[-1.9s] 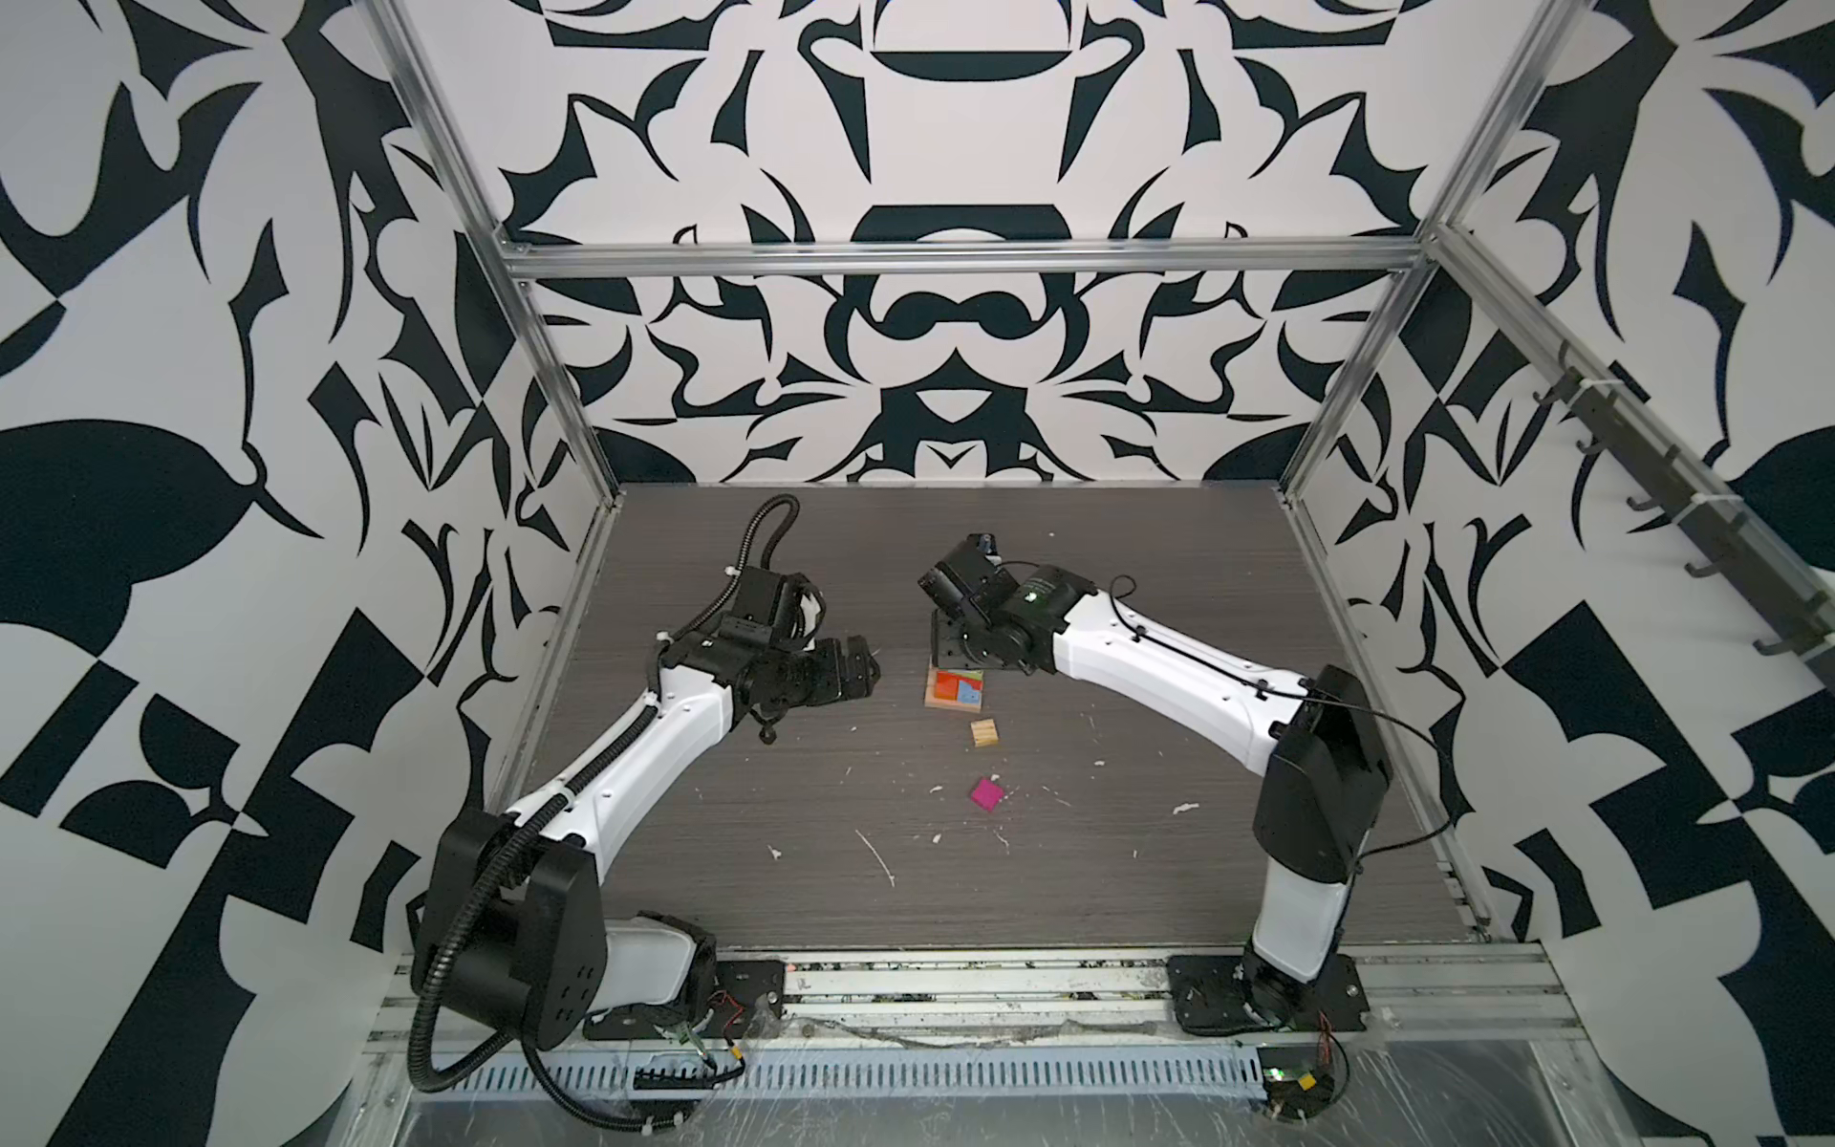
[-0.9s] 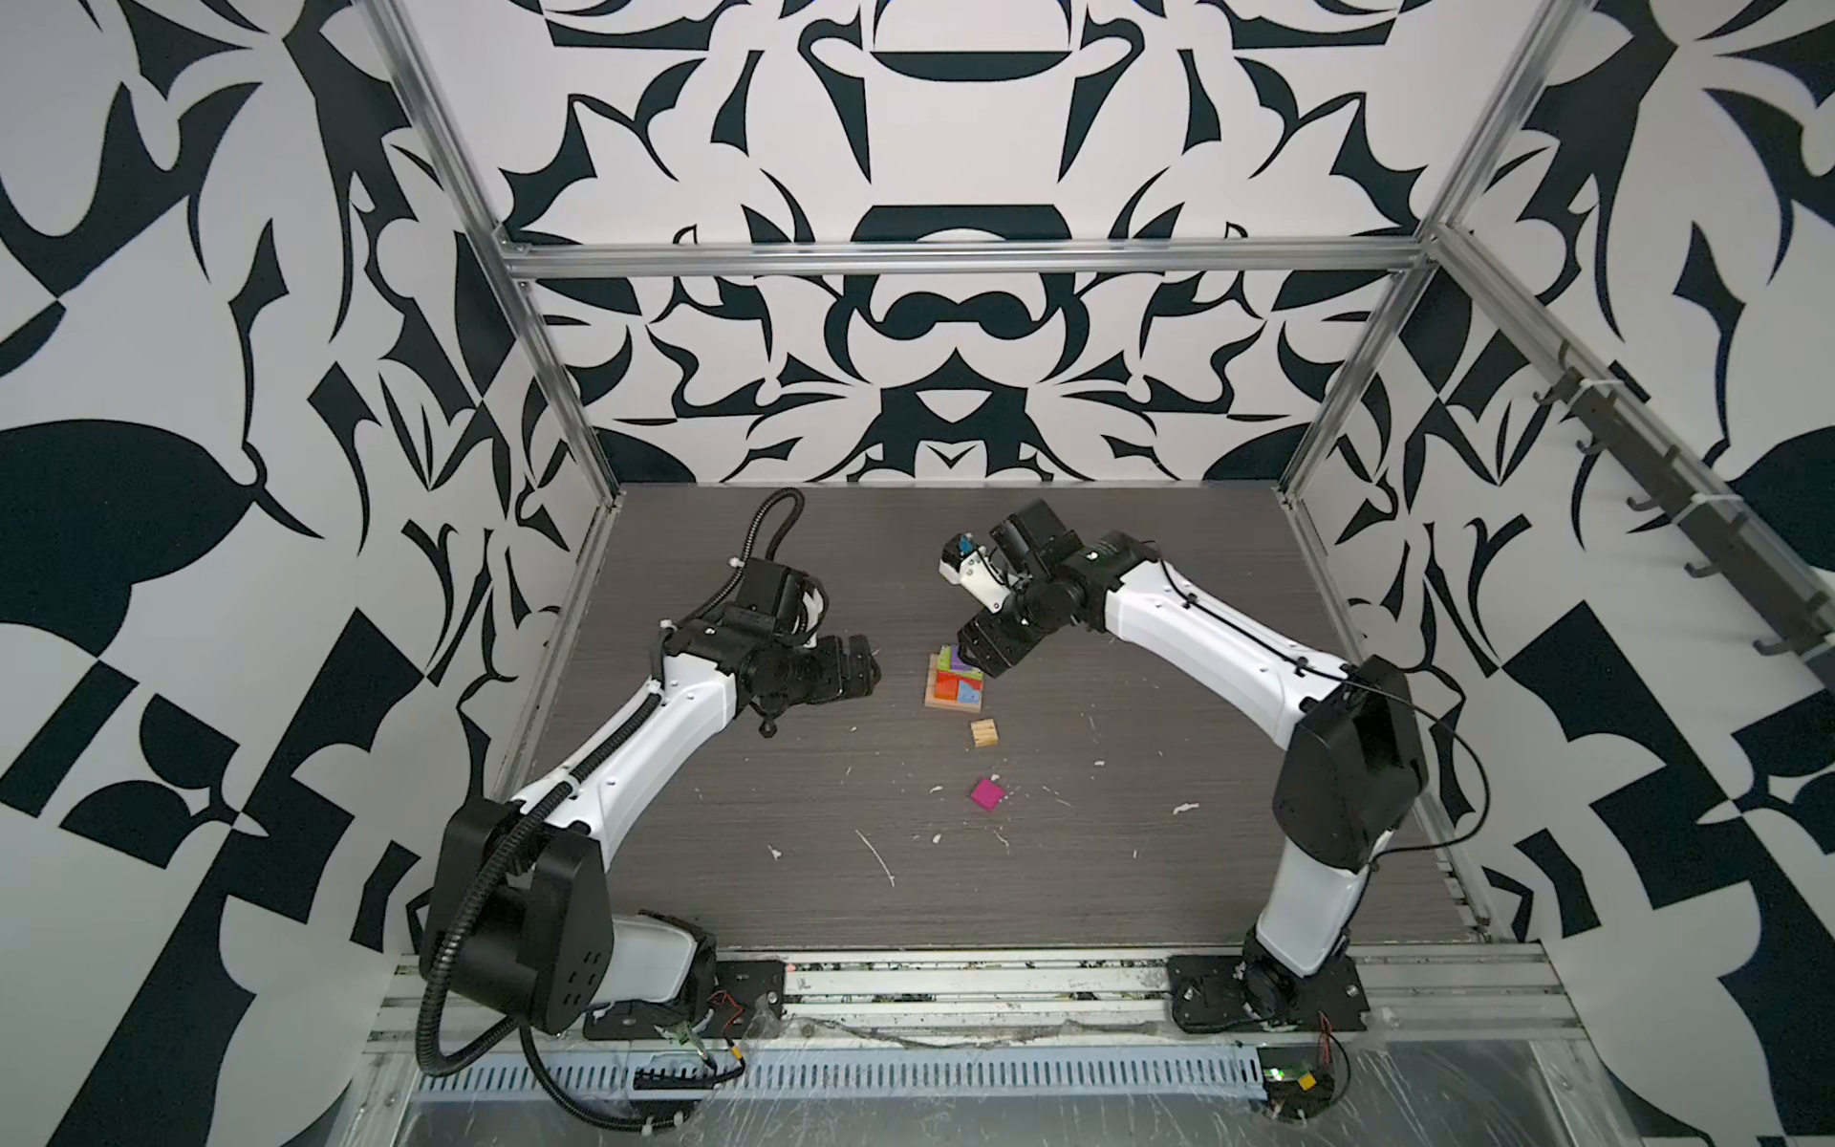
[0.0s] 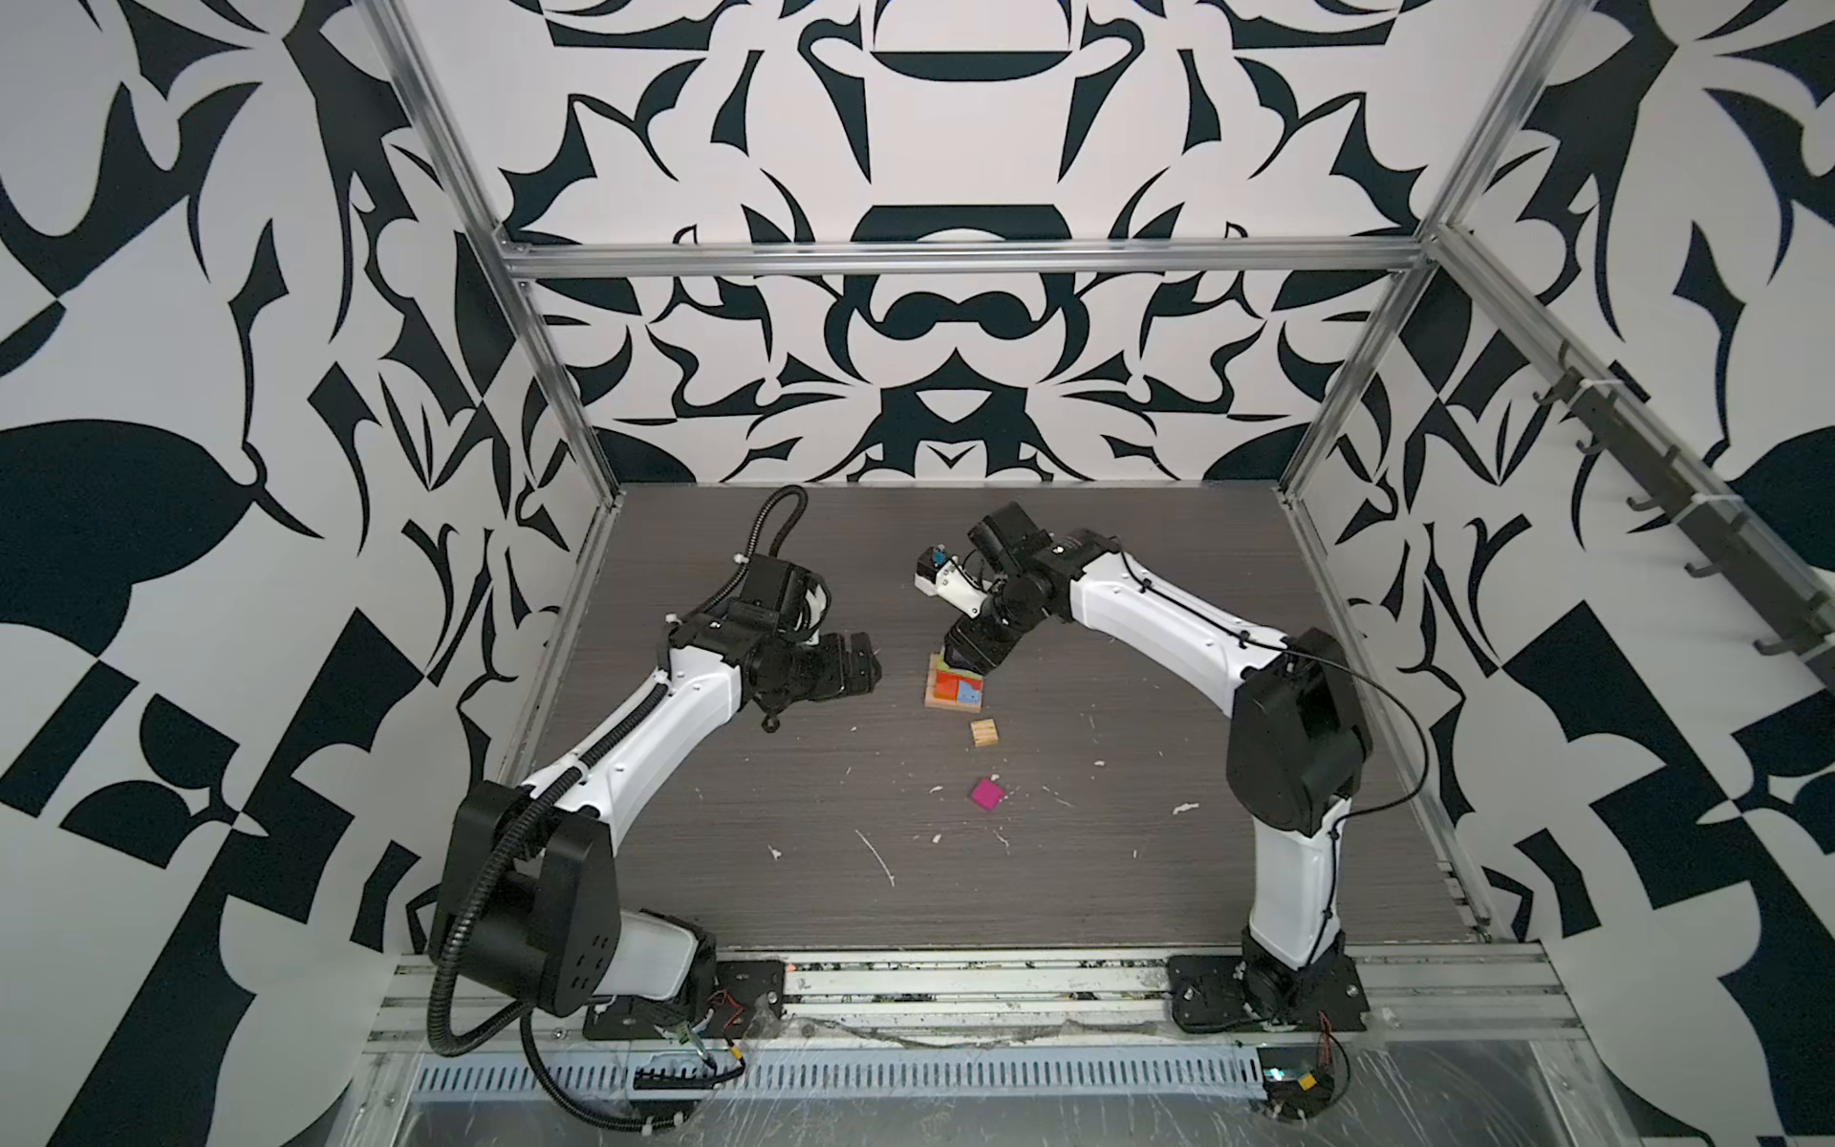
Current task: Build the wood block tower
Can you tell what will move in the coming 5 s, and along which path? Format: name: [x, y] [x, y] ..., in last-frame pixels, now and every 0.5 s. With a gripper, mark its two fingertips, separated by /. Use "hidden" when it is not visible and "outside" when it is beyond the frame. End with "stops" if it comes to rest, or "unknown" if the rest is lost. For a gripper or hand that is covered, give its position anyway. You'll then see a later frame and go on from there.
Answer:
robot's left gripper: [811, 687]/[878, 673] [811, 687]/[878, 673] [811, 687]/[878, 673] [811, 687]/[878, 673] [811, 687]/[878, 673] [811, 687]/[878, 673] [811, 686]/[878, 673] [811, 686]/[878, 673] [821, 690]/[886, 675] [833, 718]/[892, 700] [872, 747]/[932, 740]
robot's right gripper: [947, 663]/[970, 636] [941, 671]/[965, 639] [944, 676]/[965, 644] [948, 674]/[968, 645] [948, 674]/[967, 645] [951, 669]/[967, 644] [948, 670]/[967, 641] [944, 663]/[971, 623] [962, 650]/[1001, 614] [999, 704]/[1046, 684] [1022, 712]/[1072, 699]

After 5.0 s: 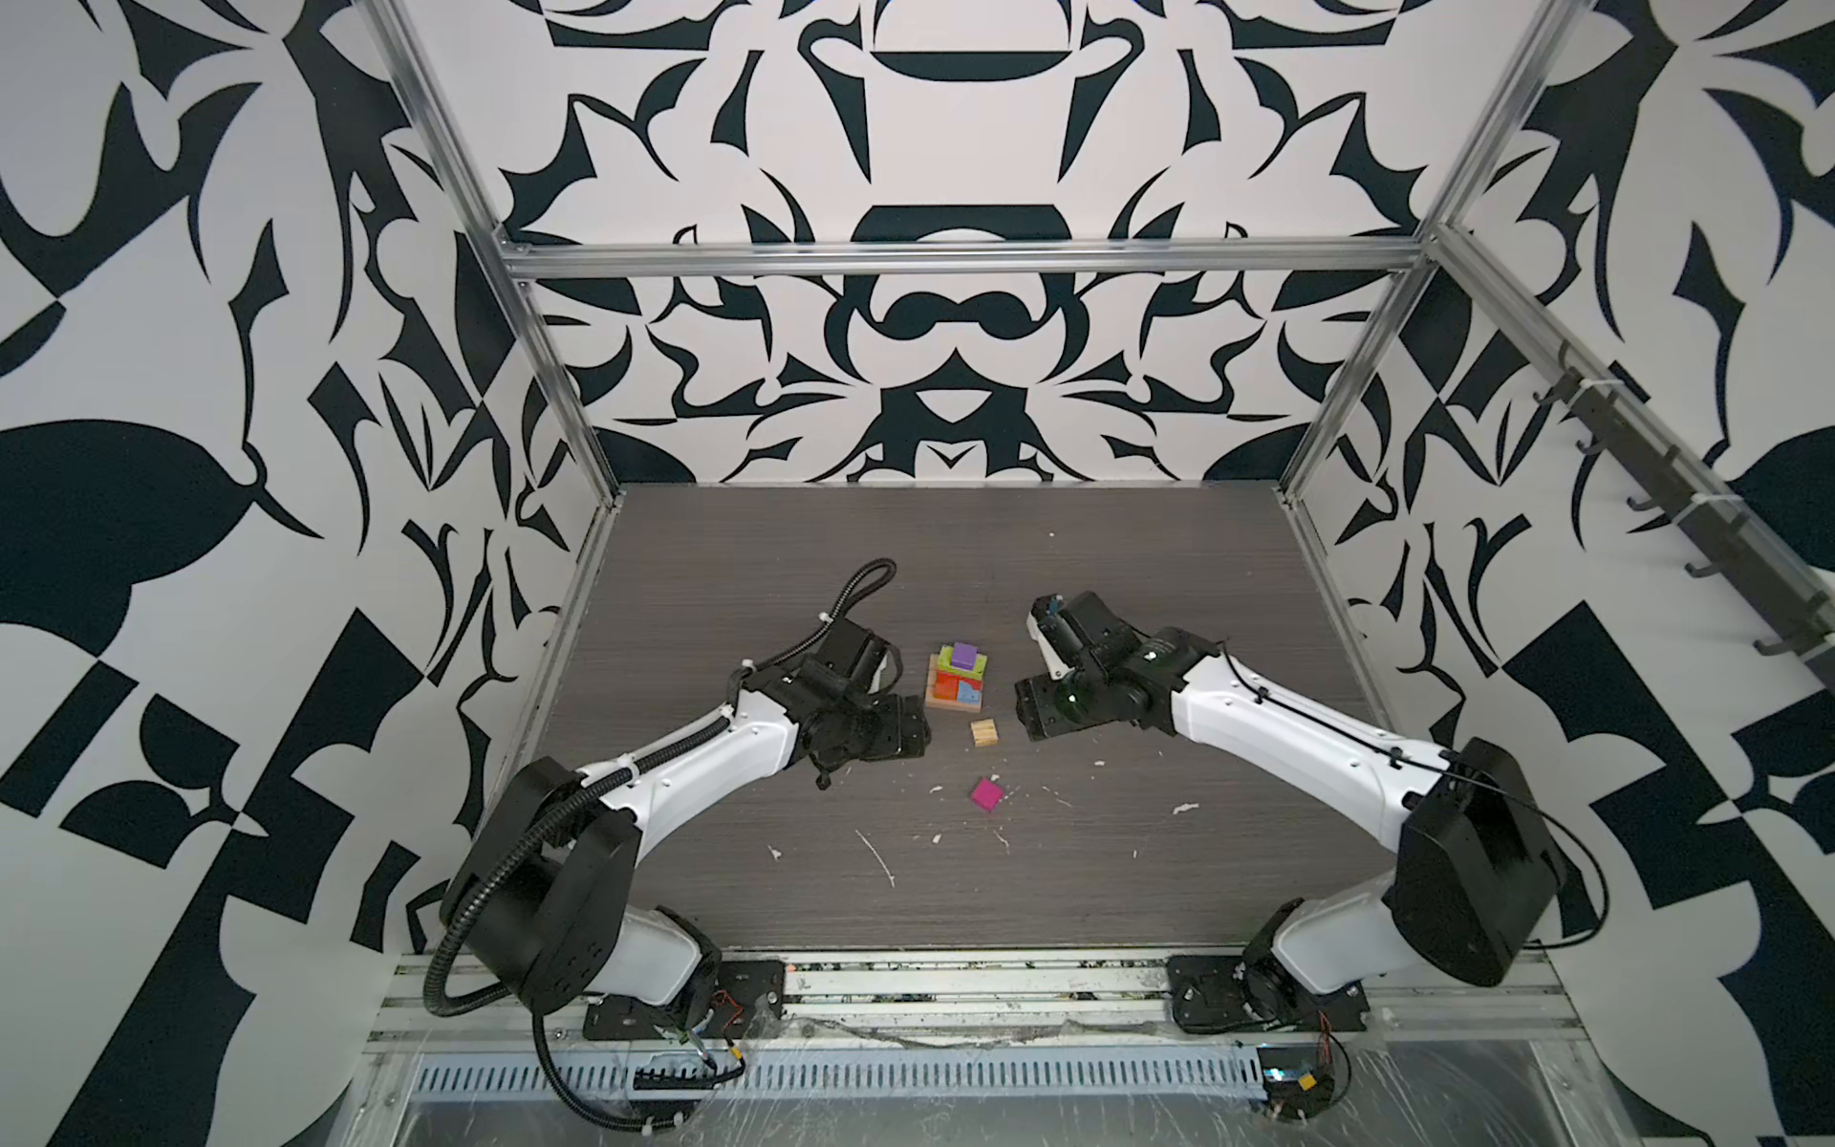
robot's left gripper: [870, 746]/[930, 738] [920, 764]/[973, 776] [960, 772]/[1001, 795] [967, 780]/[1002, 802] [971, 786]/[1001, 805] [976, 790]/[995, 802] [965, 783]/[984, 796] [950, 726]/[970, 738] [945, 648]/[966, 657] [951, 642]/[971, 650] [957, 638]/[979, 642]
robot's right gripper: [1020, 712]/[1070, 699] [1044, 697]/[1095, 694] [1056, 692]/[1102, 698] [1065, 686]/[1109, 695] [1067, 686]/[1111, 695] [1069, 687]/[1113, 696] [1066, 690]/[1109, 699] [1063, 701]/[1102, 711] [1049, 699]/[1086, 708] stops

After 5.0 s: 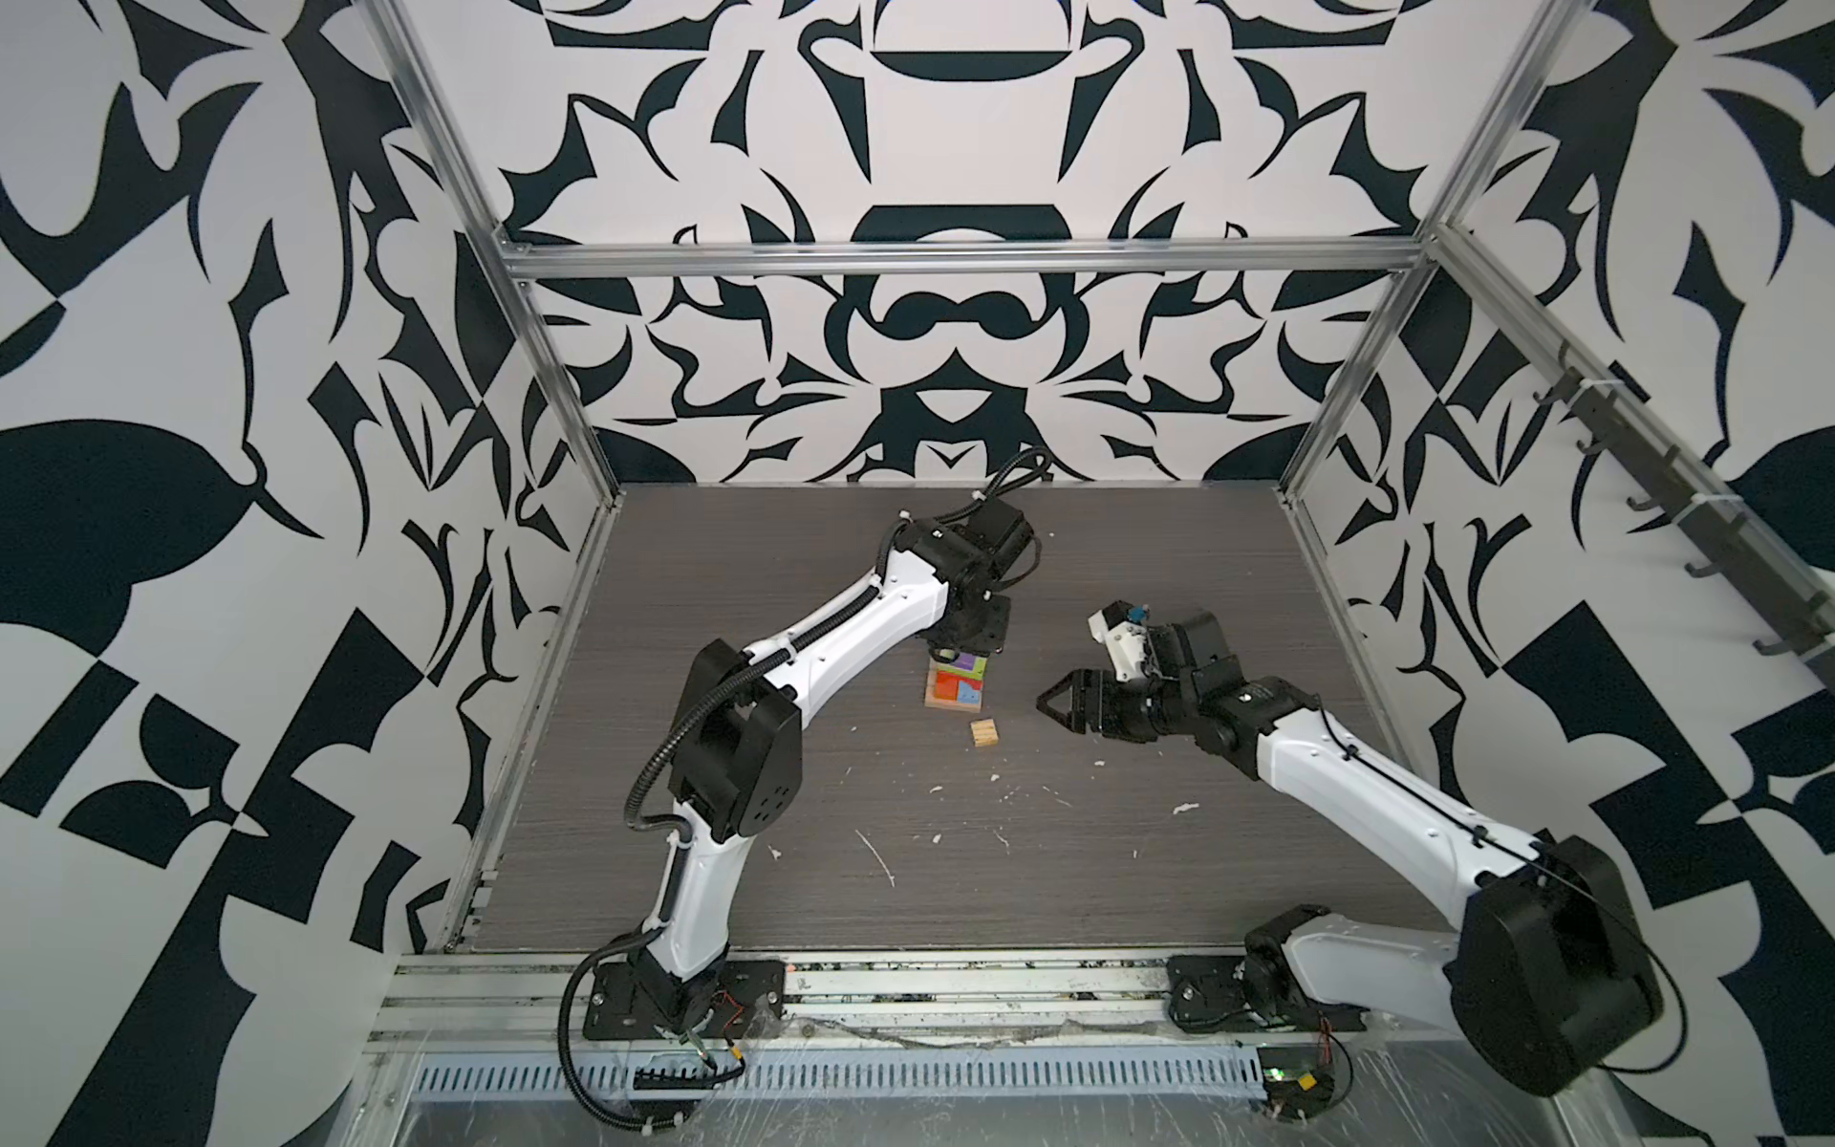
robot's left gripper: [957, 638]/[979, 642] [955, 645]/[977, 649] [955, 644]/[977, 648] [955, 646]/[977, 650] [954, 647]/[976, 651] [955, 648]/[976, 652] [950, 648]/[980, 655] [942, 647]/[988, 657] [927, 634]/[998, 650] [904, 633]/[979, 645] [886, 684]/[963, 685]

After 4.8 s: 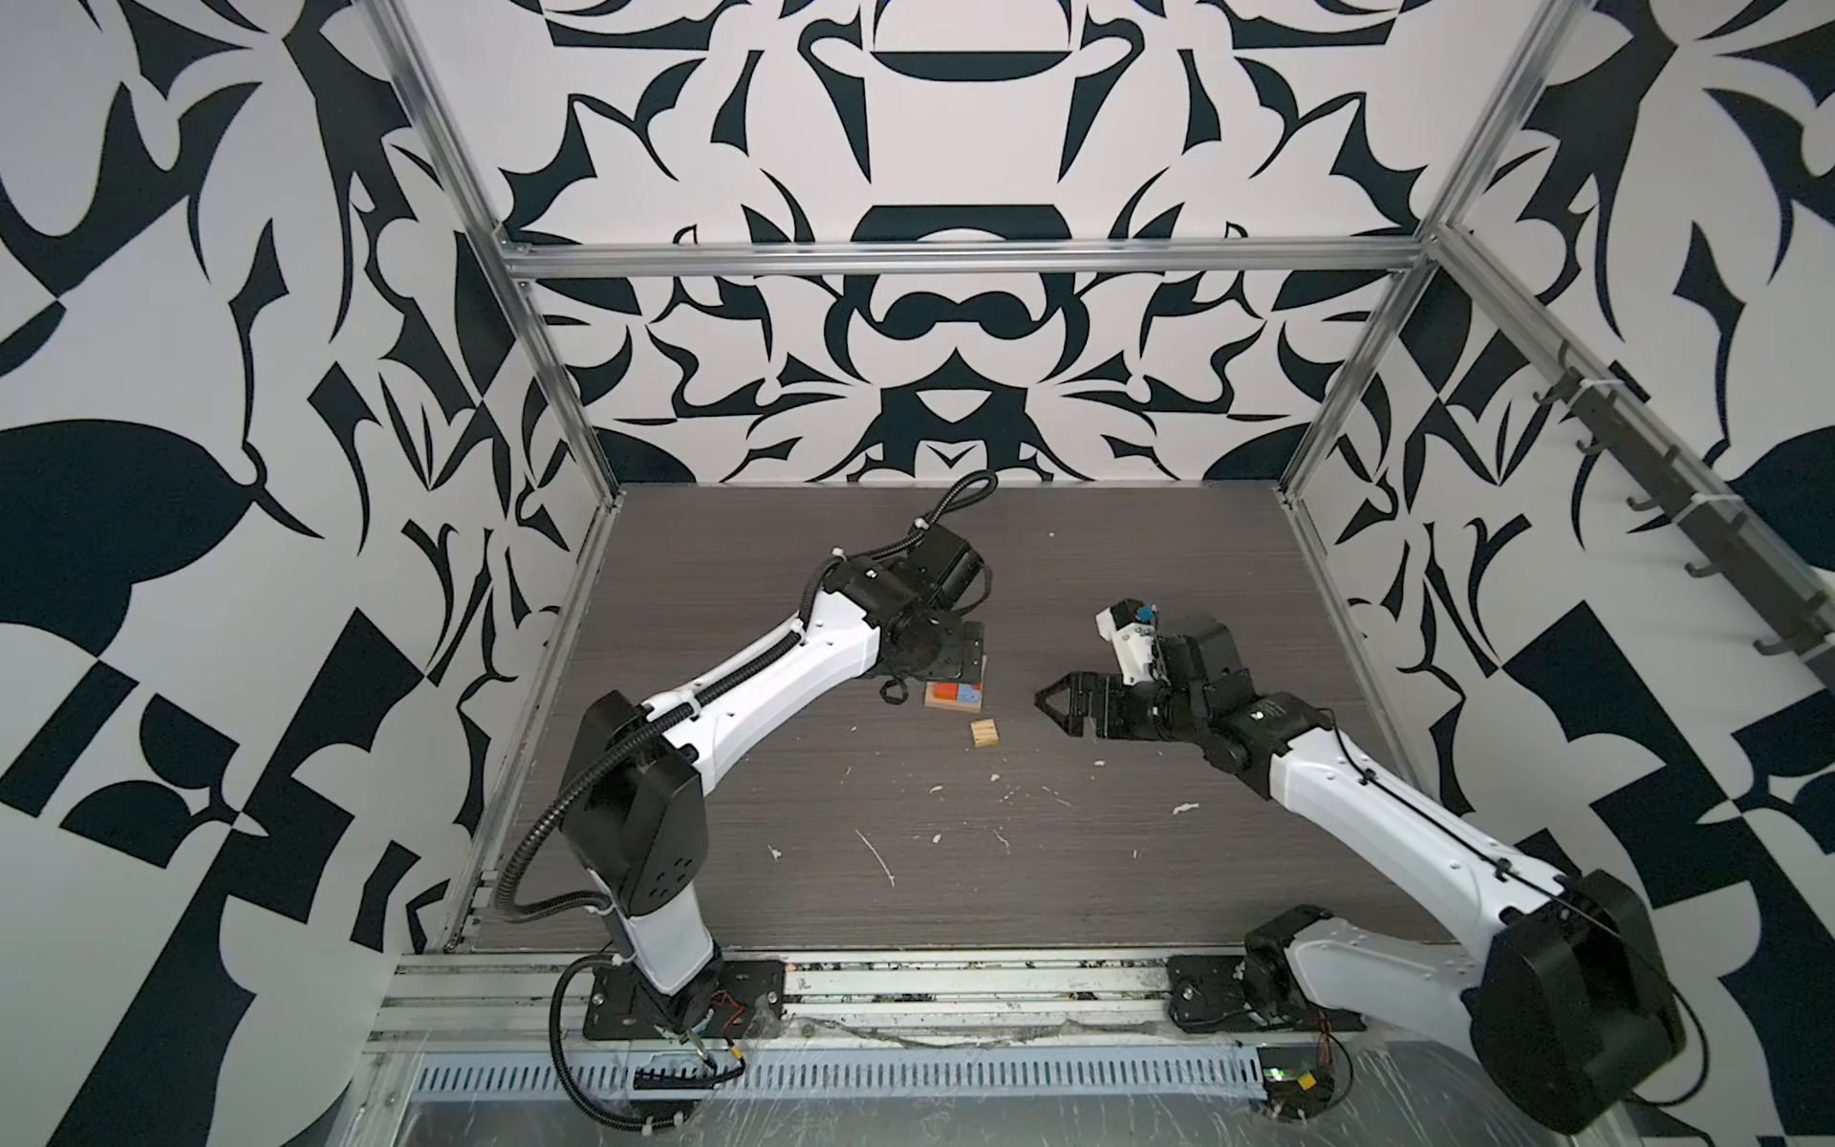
robot's left gripper: [889, 660]/[966, 664] [891, 726]/[967, 726] [913, 749]/[973, 749] [943, 747]/[989, 751] [964, 741]/[1008, 743] [968, 746]/[1010, 748] [971, 741]/[1009, 742] [973, 738]/[1007, 739] [973, 737]/[1002, 737] [973, 743]/[996, 743] [959, 785]/[983, 787]
robot's right gripper: [1037, 700]/[1091, 704] [1040, 703]/[1095, 706] [1043, 700]/[1099, 704] [1050, 704]/[1108, 707] [1054, 712]/[1112, 713] stops

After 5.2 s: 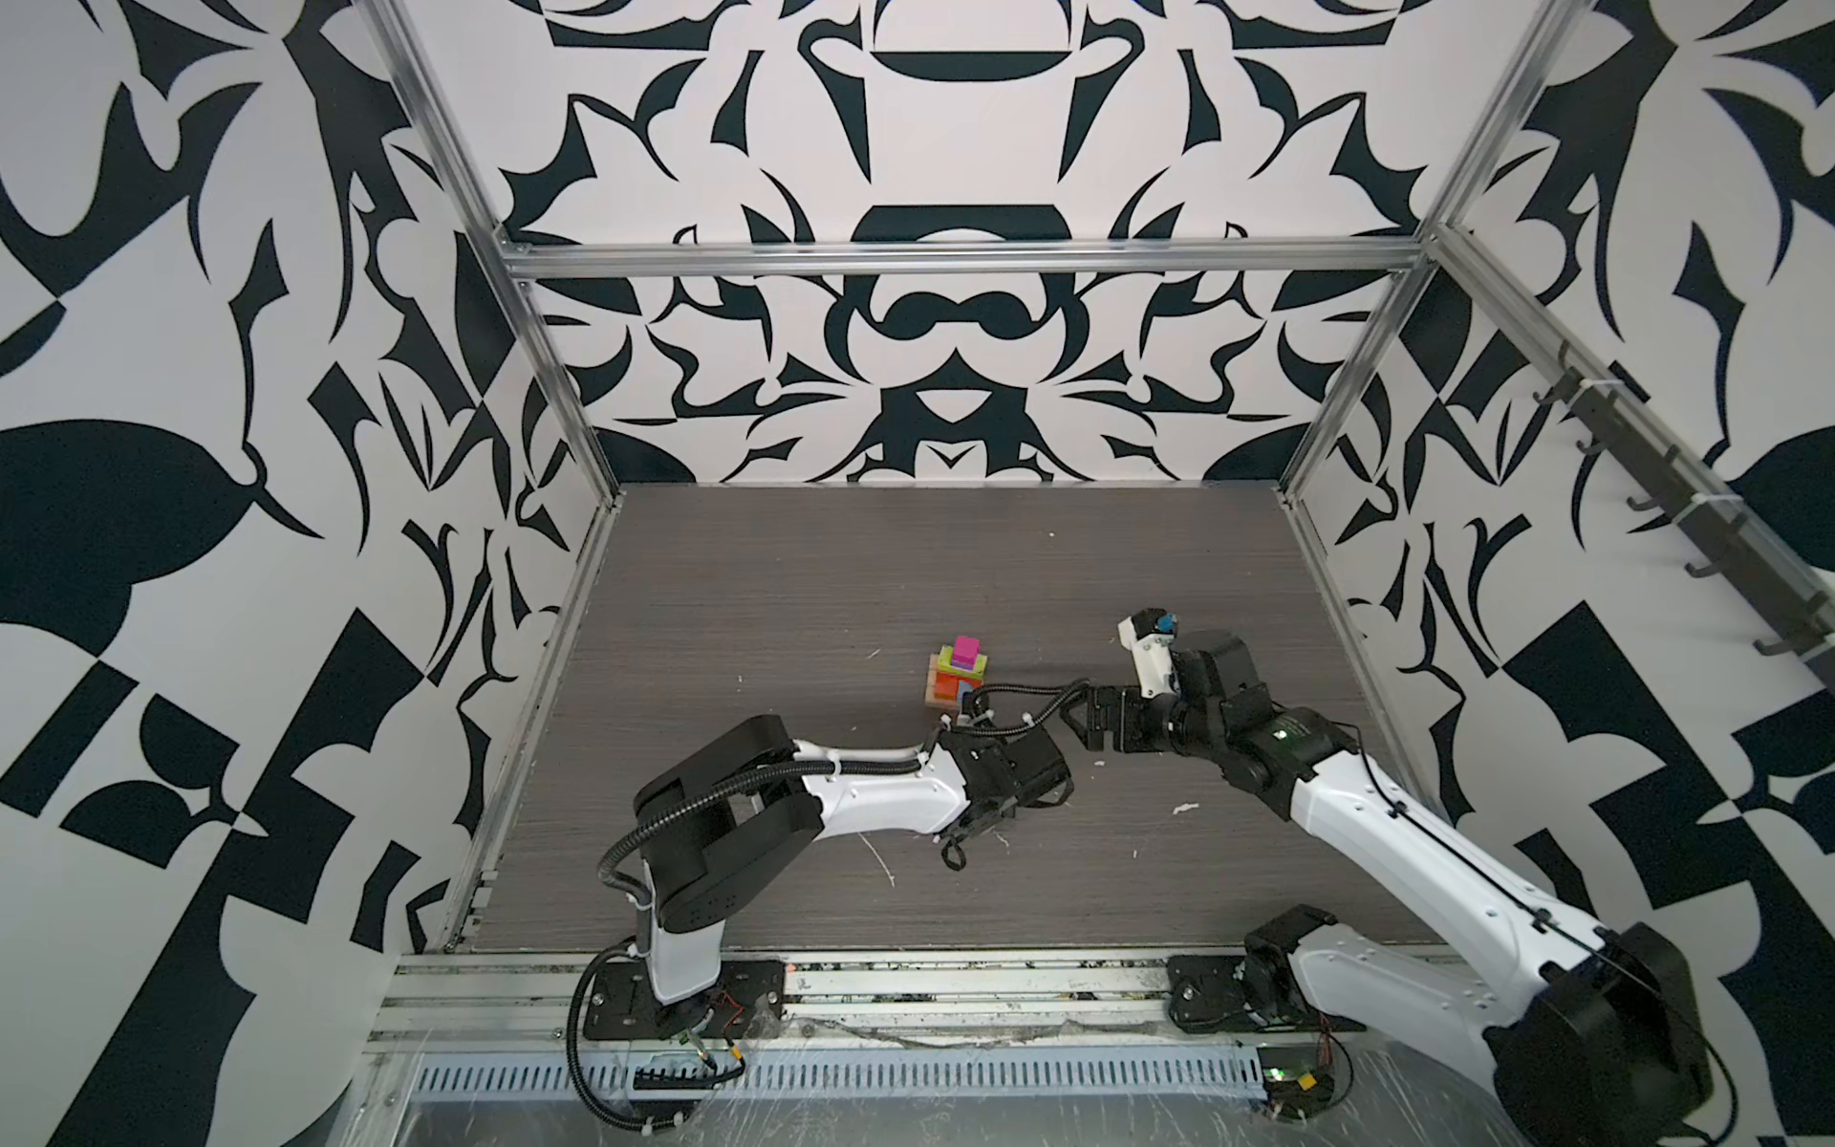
robot's left gripper: [956, 794]/[983, 796] [932, 809]/[990, 815] [945, 800]/[999, 804] [950, 785]/[996, 788] [956, 790]/[997, 792] [953, 790]/[990, 792] [950, 791]/[982, 793] [952, 790]/[977, 792] [938, 782]/[962, 783] [920, 750]/[945, 752] [911, 693]/[936, 695]

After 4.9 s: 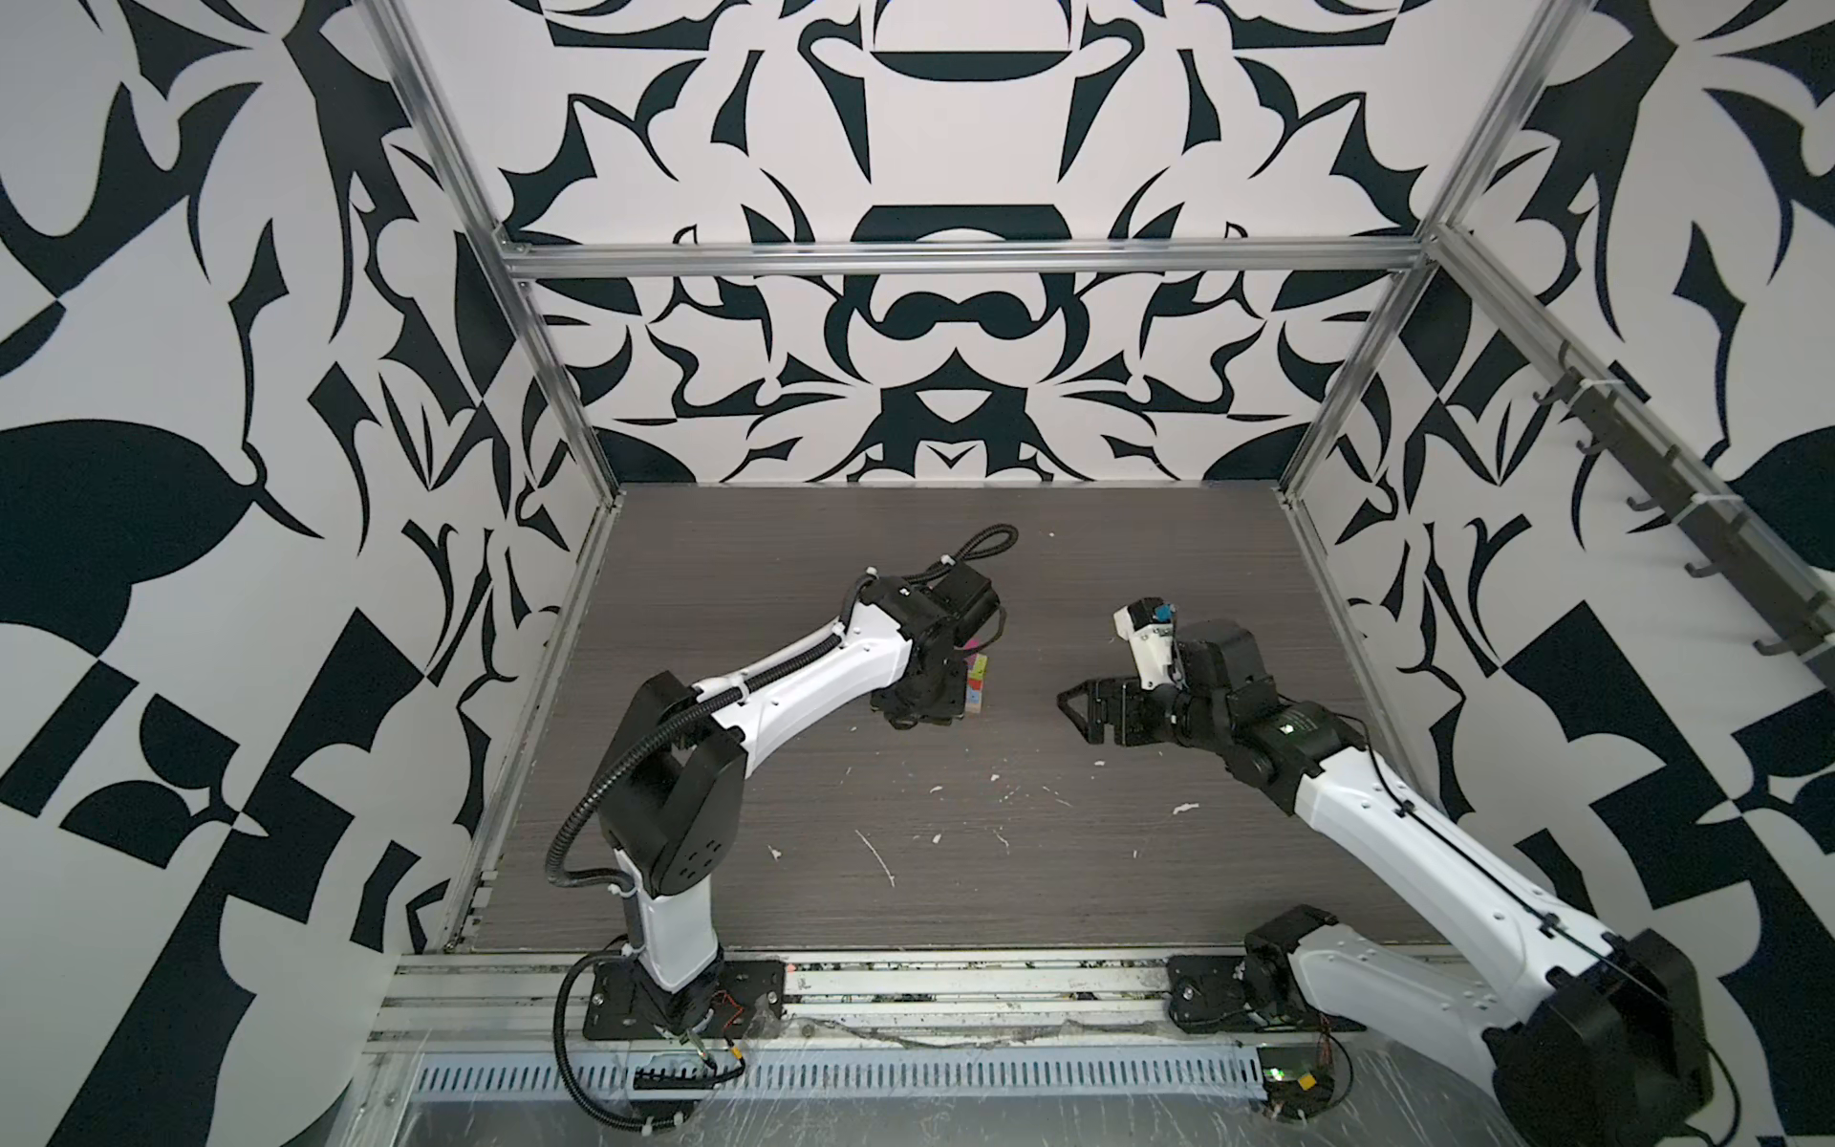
robot's left gripper: [911, 710]/[936, 712] [923, 660]/[948, 663] [939, 639]/[963, 643] [949, 639]/[973, 644] stops

